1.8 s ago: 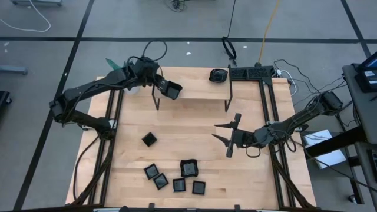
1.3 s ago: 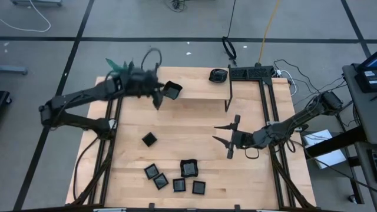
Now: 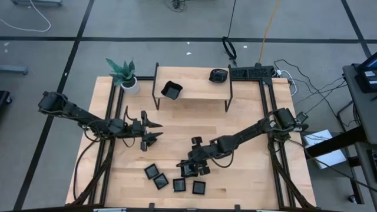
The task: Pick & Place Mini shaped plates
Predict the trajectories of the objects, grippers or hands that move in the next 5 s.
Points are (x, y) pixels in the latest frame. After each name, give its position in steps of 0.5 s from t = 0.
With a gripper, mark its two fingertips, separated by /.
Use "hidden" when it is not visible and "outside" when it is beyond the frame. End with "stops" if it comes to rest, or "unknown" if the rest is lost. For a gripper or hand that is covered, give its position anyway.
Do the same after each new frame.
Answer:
black square bowl: (189, 168) (189, 168) (189, 168) (190, 169) (190, 168) (190, 150) (197, 123) (204, 100) (205, 93) (203, 96) (201, 100)
robot's left gripper: (163, 126)/(163, 133) (163, 126)/(163, 133) (163, 126)/(163, 133) (163, 126)/(163, 133) (163, 126)/(163, 133) (163, 126)/(163, 133) (163, 125)/(164, 131) (176, 114)/(178, 121) (189, 97)/(195, 105) (187, 98)/(193, 107) (192, 97)/(198, 105)
robot's right gripper: (191, 162)/(190, 155) (192, 161)/(190, 157) (192, 160)/(191, 158) (192, 159)/(192, 159) (191, 158)/(191, 158) (193, 142)/(193, 142) (211, 116)/(211, 116) (216, 97)/(216, 97) (215, 94)/(215, 94) (214, 97)/(214, 97) (211, 100)/(211, 100)

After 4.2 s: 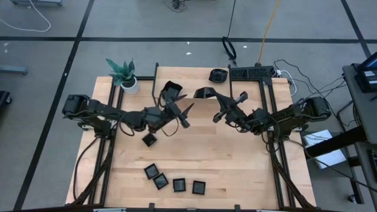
black square bowl: (204, 93) (202, 97) (200, 101) (200, 103) (192, 97) (178, 86) (171, 86) (171, 87) (173, 90) (172, 90) (171, 87)
robot's left gripper: (188, 95)/(194, 103) (191, 99)/(196, 108) (192, 96)/(198, 105) (195, 101)/(196, 102) (194, 100)/(194, 100) (172, 83)/(172, 83) (161, 83)/(161, 83) (164, 84)/(165, 84) (162, 81)/(166, 83) (175, 104)/(175, 104) (177, 99)/(177, 99)
robot's right gripper: (216, 94)/(216, 94) (211, 100)/(211, 100) (210, 101)/(210, 101) (210, 101)/(210, 101) (208, 108)/(210, 105) (211, 110)/(217, 103) stops

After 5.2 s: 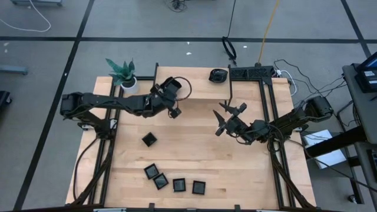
small black square plate: (199, 188) (199, 188) (199, 188) (199, 188) (199, 188) (199, 187) (200, 184) (198, 178) (198, 161) (205, 132) (210, 114)
robot's left gripper: (175, 95)/(175, 95) (172, 91)/(172, 92) (169, 117)/(170, 118) (160, 122)/(160, 123) (159, 117)/(159, 118) (158, 112)/(158, 114) (158, 113)/(159, 115) (159, 114)/(160, 116) (161, 123)/(162, 125) (162, 122)/(162, 124) (179, 114)/(180, 118)
robot's right gripper: (213, 110)/(219, 104) (214, 109)/(219, 103) (209, 134)/(212, 127) (200, 176)/(199, 168) (202, 186)/(201, 178) (202, 185)/(202, 178) (202, 179)/(202, 177) (200, 178)/(200, 178) (199, 150)/(199, 150) (208, 127)/(208, 127) (219, 108)/(219, 108)

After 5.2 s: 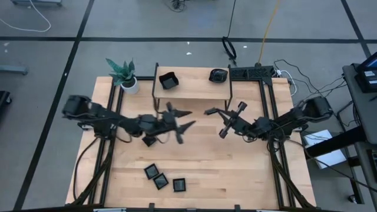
small black square plate: (211, 111) (210, 115) (209, 113) (208, 112) (207, 111) (202, 104) (199, 98) (195, 91) stops
robot's left gripper: (193, 112)/(196, 121) (201, 113)/(205, 121) (202, 110)/(206, 116) (203, 108)/(206, 113) (204, 108)/(204, 108) (197, 100)/(197, 100) (193, 88)/(193, 88) (192, 85)/(192, 85) (192, 86)/(192, 87) (190, 82)/(193, 84) (192, 92)/(193, 93)
robot's right gripper: (216, 110)/(216, 110) (215, 114)/(215, 114) (215, 111)/(215, 111) (214, 111)/(214, 111) (212, 116)/(214, 114) (212, 122)/(214, 117) (210, 128)/(211, 123) (216, 128)/(217, 123) stops

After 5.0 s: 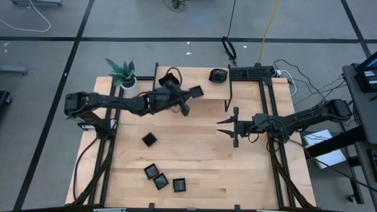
small black square plate: (150, 140) (150, 140) (150, 140) (150, 140) (150, 140) (150, 140) (150, 139) (150, 139) (151, 138) (152, 138) (160, 137)
robot's left gripper: (192, 92)/(193, 93) (177, 93)/(177, 93) (171, 88)/(171, 88) (169, 84)/(169, 84) (175, 98)/(175, 98) (150, 131)/(153, 134) (141, 135)/(146, 139) (144, 135)/(148, 139) (144, 134)/(149, 138) (147, 137)/(147, 137) (156, 136)/(156, 136)

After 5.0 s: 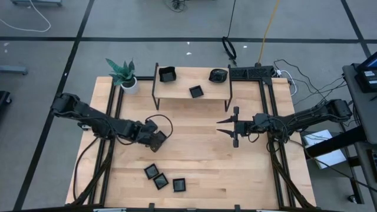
small black square plate: (196, 92) (196, 92) (196, 92) (196, 92) (196, 92) (196, 92) (196, 92) (196, 92) (197, 94) (197, 101) (197, 107)
small black square plate: (160, 137) (176, 120) (188, 117) (193, 118) (193, 118) (192, 119) (195, 110) (199, 90) (195, 87) (195, 92) (198, 97)
robot's left gripper: (156, 136)/(156, 136) (173, 118)/(173, 119) (184, 111)/(184, 111) (188, 115)/(188, 115) (188, 116)/(188, 116) (188, 113)/(191, 117) (182, 108)/(188, 118) (169, 103)/(176, 110) (167, 105)/(174, 112) stops
robot's right gripper: (216, 129)/(217, 123) (213, 128)/(213, 122) (198, 122)/(200, 114) (195, 120)/(196, 114) (195, 116)/(195, 115) (195, 117)/(195, 116) (196, 113)/(196, 112) (202, 83)/(202, 82) (197, 84)/(198, 84) (197, 87)/(197, 86) (203, 86)/(203, 86)

